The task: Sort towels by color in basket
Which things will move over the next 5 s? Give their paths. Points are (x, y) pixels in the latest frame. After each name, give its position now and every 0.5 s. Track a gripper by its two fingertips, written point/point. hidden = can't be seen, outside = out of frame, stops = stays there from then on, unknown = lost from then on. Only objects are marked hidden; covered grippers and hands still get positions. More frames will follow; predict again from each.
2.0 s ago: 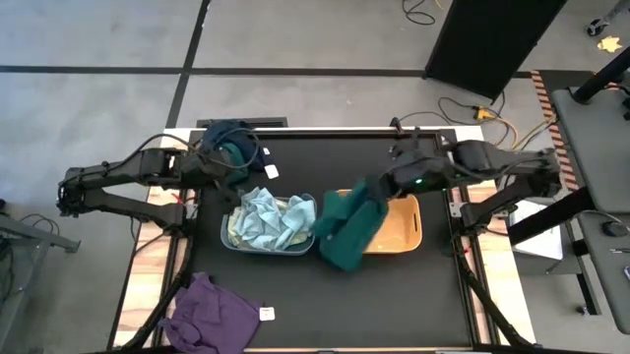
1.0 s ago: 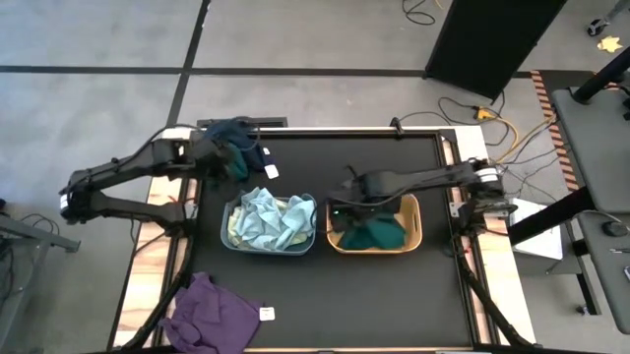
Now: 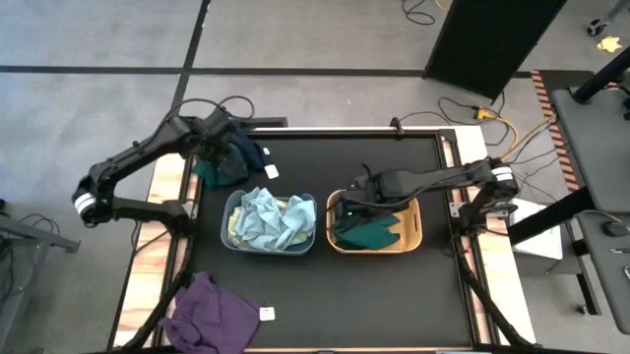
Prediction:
dark green towel: (222, 165) (222, 165) (222, 165) (223, 165) (283, 170) (319, 173) (320, 174) (321, 174) (338, 188) (355, 202) (367, 213)
navy towel: (235, 148) (235, 148) (235, 148) (239, 150) (281, 149) (306, 149) stops
left gripper: (233, 166)/(209, 169) (236, 161)/(214, 165) (240, 162)/(222, 162) (244, 167)/(240, 168) (292, 171)/(288, 172) (324, 173)/(313, 177) (292, 161)/(275, 169) (261, 168)/(244, 187) (254, 154)/(236, 181) (247, 140)/(228, 175) (244, 133)/(224, 171)
right gripper: (342, 226)/(338, 216) (340, 230)/(336, 218) (342, 229)/(336, 211) (358, 213)/(351, 196) (356, 201)/(347, 185) (345, 182)/(334, 166) (328, 169)/(323, 155) (321, 166)/(319, 162) (350, 170)/(348, 166) (380, 174)/(378, 169) (391, 184)/(388, 179)

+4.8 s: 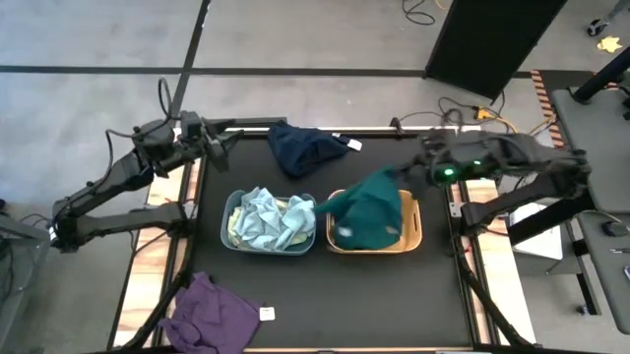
dark green towel: (365, 210) (369, 216) (373, 221) stops
navy towel: (306, 149) (306, 149) (306, 149) (307, 150) (308, 150) (309, 150) (308, 150) (316, 143) (345, 170) (358, 190) (367, 206)
left gripper: (243, 132)/(223, 171) (244, 134)/(225, 172) (246, 136)/(226, 172) (259, 140)/(240, 170) (280, 145)/(262, 165) (302, 150)/(285, 161) (308, 156)/(301, 159) (311, 142)/(307, 144) (327, 155)/(318, 164) (342, 171)/(333, 180) (356, 185)/(349, 192)
right gripper: (398, 176)/(396, 171) (380, 196)/(378, 191) (362, 215)/(360, 210) (359, 224)/(355, 217) (365, 225)/(359, 215) (371, 226)/(362, 213) (383, 216)/(372, 201) (370, 186)/(375, 166) (372, 166)/(382, 146) (378, 161)/(388, 142) (384, 160)/(393, 141)

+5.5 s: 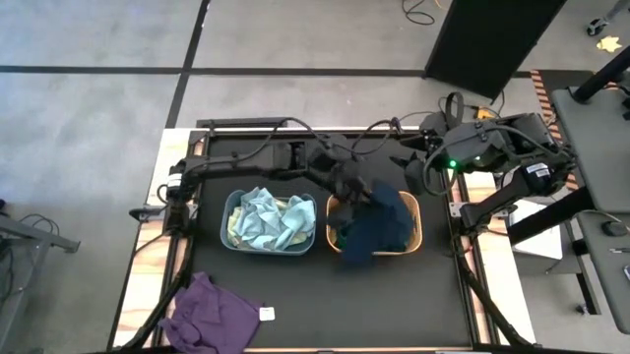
navy towel: (375, 222) (360, 217) stops
purple towel: (212, 318) (212, 318) (212, 318) (212, 318) (212, 318) (212, 318) (240, 311) (277, 303) (313, 295) (320, 290) (321, 286)
blue basket: (269, 224) (269, 224) (269, 224) (269, 224) (269, 224) (269, 224) (272, 221) (275, 218) (279, 214) stops
left gripper: (370, 200)/(365, 204) (354, 221)/(348, 223) (352, 228)/(340, 233) (351, 227)/(337, 232) (312, 223)/(296, 233) (242, 271)/(222, 276) (247, 290)/(231, 293) (272, 299)/(260, 301) (296, 308)/(290, 309) (286, 282)/(277, 279) (268, 248)/(254, 239)
right gripper: (390, 158)/(399, 141) (391, 159)/(400, 141) (391, 159)/(400, 141) (395, 167)/(407, 150) (393, 213)/(390, 199) (364, 236)/(356, 221) (359, 257)/(354, 240) (363, 278)/(360, 261) (367, 300)/(367, 282) (349, 306)/(348, 292) (326, 307)/(324, 299)

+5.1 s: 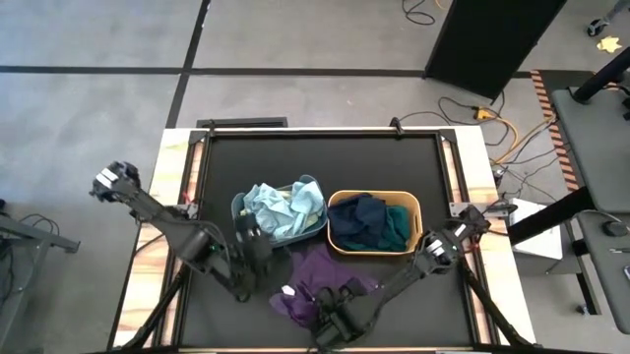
purple towel: (321, 285) (339, 257) (356, 228) (362, 216) (367, 222) (371, 222) (373, 223) (377, 226) stops
left gripper: (264, 241)/(249, 231) (272, 243)/(261, 238) (281, 246)/(273, 246) (272, 250)/(264, 250) (268, 243)/(255, 249) (258, 233)/(250, 250) (256, 211)/(256, 233) (255, 212)/(257, 233) (252, 211)/(253, 232) (245, 203)/(243, 225) (237, 194)/(233, 217)
right gripper: (321, 307)/(319, 301) (350, 265)/(349, 260) (380, 224)/(379, 218) (382, 221)/(380, 215) (377, 233)/(373, 221) (383, 226)/(375, 212) (368, 215)/(360, 204) (341, 223)/(338, 215) stops

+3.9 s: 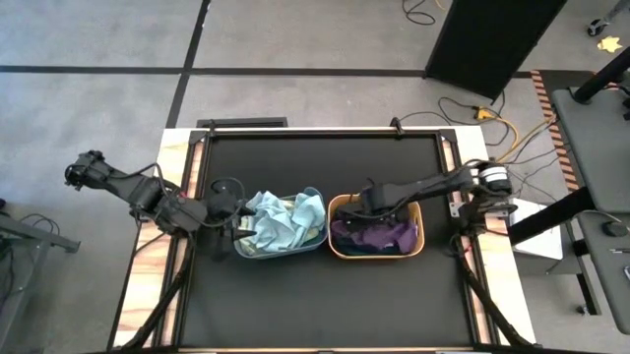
left gripper: (254, 212)/(255, 234) (246, 204)/(245, 226) (239, 196)/(235, 218) (231, 188)/(225, 210) (223, 190)/(222, 210) (226, 189)/(225, 209) (223, 182)/(222, 202) (227, 187)/(226, 207) (239, 195)/(237, 213) stops
right gripper: (343, 220)/(340, 213) (343, 221)/(340, 213) (343, 221)/(340, 212) (344, 221)/(340, 211) (366, 228)/(362, 195) (348, 234)/(348, 205) (335, 230)/(350, 201) (349, 233)/(346, 203) (354, 227)/(341, 198) (356, 228)/(343, 201) (364, 229)/(353, 201)

